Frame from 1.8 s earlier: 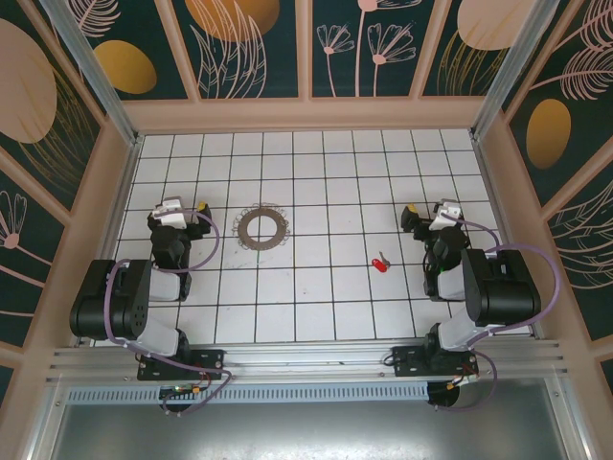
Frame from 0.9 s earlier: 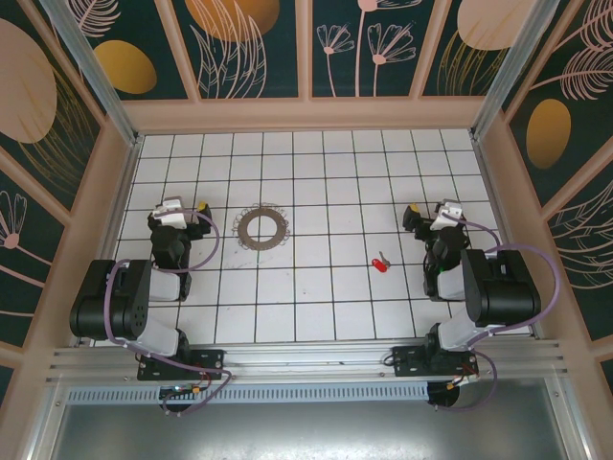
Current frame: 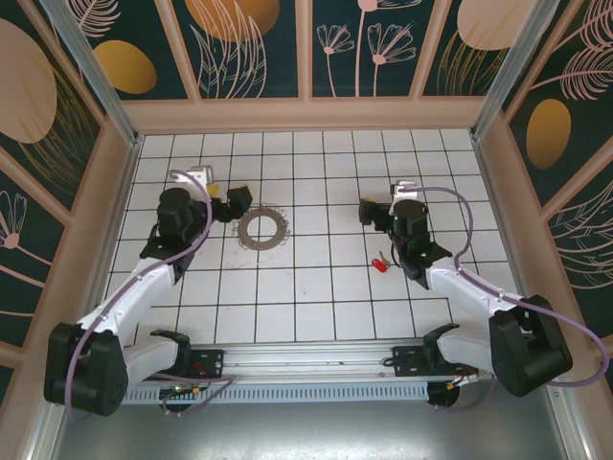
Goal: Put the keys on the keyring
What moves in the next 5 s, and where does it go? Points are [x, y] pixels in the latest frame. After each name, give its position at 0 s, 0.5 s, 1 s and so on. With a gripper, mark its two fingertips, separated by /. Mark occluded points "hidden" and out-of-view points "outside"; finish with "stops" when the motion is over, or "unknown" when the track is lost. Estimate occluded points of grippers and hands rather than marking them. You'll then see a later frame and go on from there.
metal disc with keyrings: [262, 228] [262, 228] [262, 228] [262, 228] [262, 228] [262, 228] [262, 229] [274, 244] [296, 262] [306, 267] [303, 268]
robot's left gripper: [219, 187]/[247, 187] [260, 229]/[284, 232] [277, 235]/[296, 238] [275, 242]/[287, 245] [278, 240]/[286, 241] [277, 242]/[282, 243] [279, 242]/[279, 242] [273, 224]/[273, 224] [287, 240]/[287, 240] [304, 248]/[304, 248] [307, 254]/[307, 254]
robot's right gripper: [368, 199]/[402, 201] [362, 215]/[394, 215] [365, 213]/[397, 214] [367, 216]/[398, 217] [367, 216]/[398, 218] [370, 214]/[401, 215] [372, 212]/[403, 214] [368, 210]/[397, 209] [354, 210]/[366, 204] [330, 238]/[332, 232] [323, 258]/[323, 249]

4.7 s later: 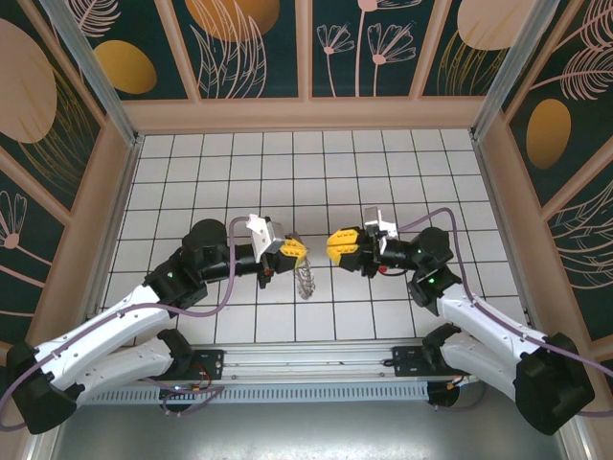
metal disc with keyrings: [302, 264] [303, 272] [308, 277] [310, 276] [302, 264] [304, 274] [306, 281] [306, 278] [305, 268] [302, 271] [306, 277]
robot's left gripper: [306, 251]/[306, 251] [309, 256]/[309, 256] [311, 259]/[311, 259] [309, 252]/[311, 259] [303, 248]/[303, 248] [305, 255]/[305, 255] [304, 261]/[304, 261] [306, 260]/[306, 260] [306, 250]/[307, 254] [305, 258]/[305, 258] [304, 264]/[304, 264]
robot's right gripper: [328, 249]/[328, 242] [319, 261]/[318, 252] [314, 262]/[314, 257] [311, 258]/[311, 258] [305, 250]/[305, 250] [307, 259]/[309, 250] [309, 264]/[309, 256] [310, 261]/[310, 261] [307, 250]/[307, 250] [307, 259]/[308, 254] [311, 267]/[312, 255]

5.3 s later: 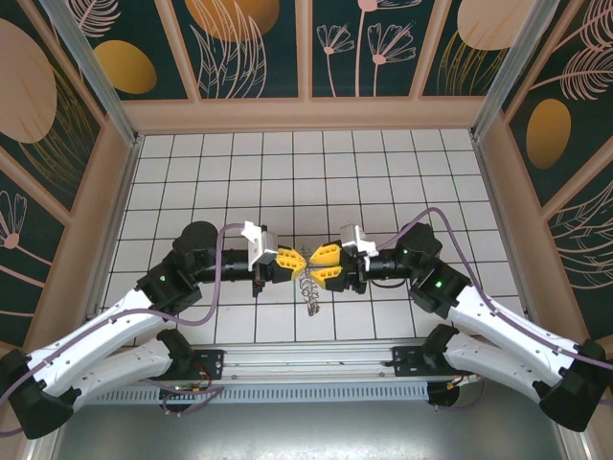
robot's right gripper: [312, 273]/[311, 261] [309, 267]/[309, 267] [308, 258]/[308, 258] [306, 263]/[308, 257] [306, 267]/[306, 258] [308, 257]/[308, 257] [307, 255]/[307, 255] [312, 263]/[314, 251] [313, 269]/[314, 256] [334, 239]/[345, 225] [363, 236]/[382, 236]

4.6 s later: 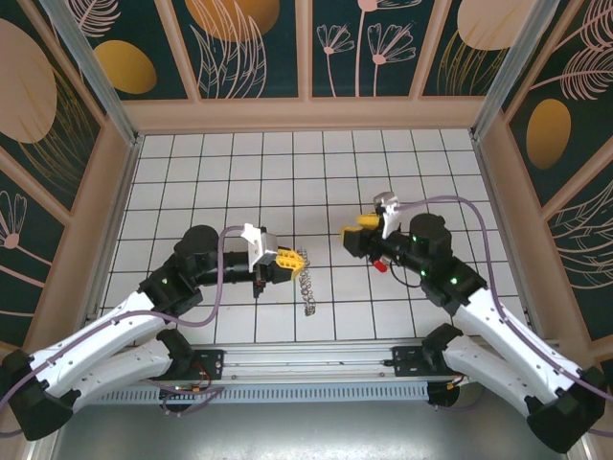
key with red tag: [381, 263] [381, 263] [381, 263] [381, 262] [381, 262] [380, 262] [380, 262] [380, 262] [380, 263] [379, 263] [363, 260]
robot's right gripper: [341, 229]/[356, 220] [367, 240]/[386, 241] [379, 249]/[394, 254] [384, 263]/[395, 269] [383, 268]/[391, 272] [385, 268]/[390, 272] [386, 267]/[389, 269] [387, 268]/[389, 270] [386, 268]/[388, 269] [386, 267]/[386, 267] [371, 251]/[371, 251]

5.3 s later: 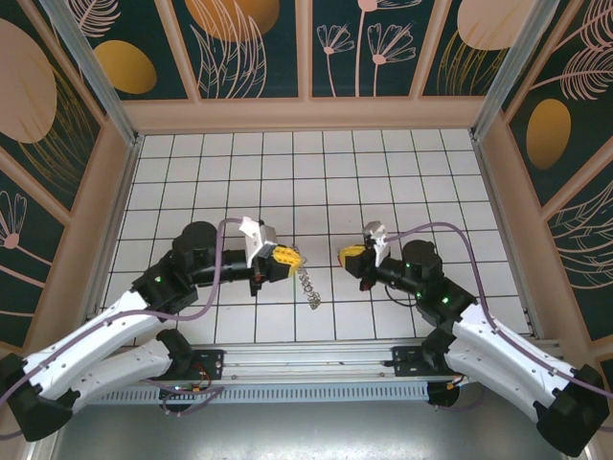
metal disc with keyrings: [303, 276] [296, 283] [290, 290] stops
key with red tag: [341, 258] [329, 264] [316, 270] [309, 275] [305, 281] [301, 284] stops
robot's left gripper: [301, 260]/[301, 260] [287, 268]/[287, 268] [287, 273]/[287, 273] stops
robot's right gripper: [341, 253]/[341, 253] [322, 262]/[322, 262] [315, 264]/[315, 264] [308, 277]/[308, 277] [304, 278]/[304, 278] stops

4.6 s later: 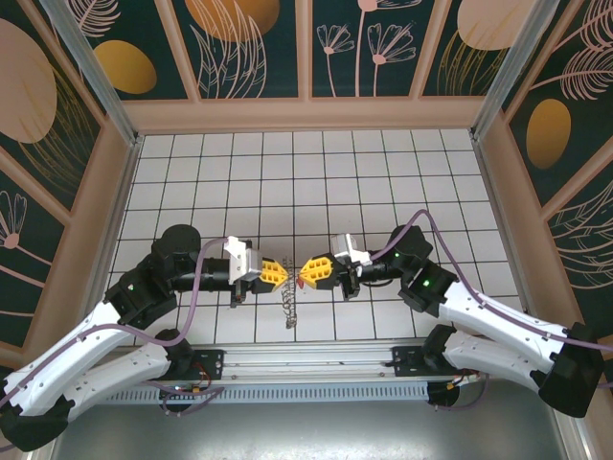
metal disc with keyrings: [287, 293] [288, 294] [288, 295] [287, 295] [289, 292] [289, 291] [290, 291] [291, 290] [291, 290] [292, 283] [294, 278]
robot's left gripper: [287, 276]/[287, 276] [287, 276]/[287, 276] [288, 277]/[288, 277] [287, 277]/[287, 277] [287, 274]/[287, 274] [288, 274]/[288, 274] [289, 274]/[289, 274] [289, 274]/[289, 274] [289, 274]/[289, 274] [290, 271]/[290, 271] [290, 261]/[290, 261]
robot's right gripper: [301, 275]/[301, 275] [299, 276]/[299, 276] [296, 283]/[296, 283] [294, 283]/[294, 283] [294, 289]/[294, 283] [305, 279]/[306, 273] [305, 285]/[306, 274] [299, 278]/[300, 269] [295, 277]/[296, 269] [294, 274]/[294, 274] [294, 264]/[294, 264]

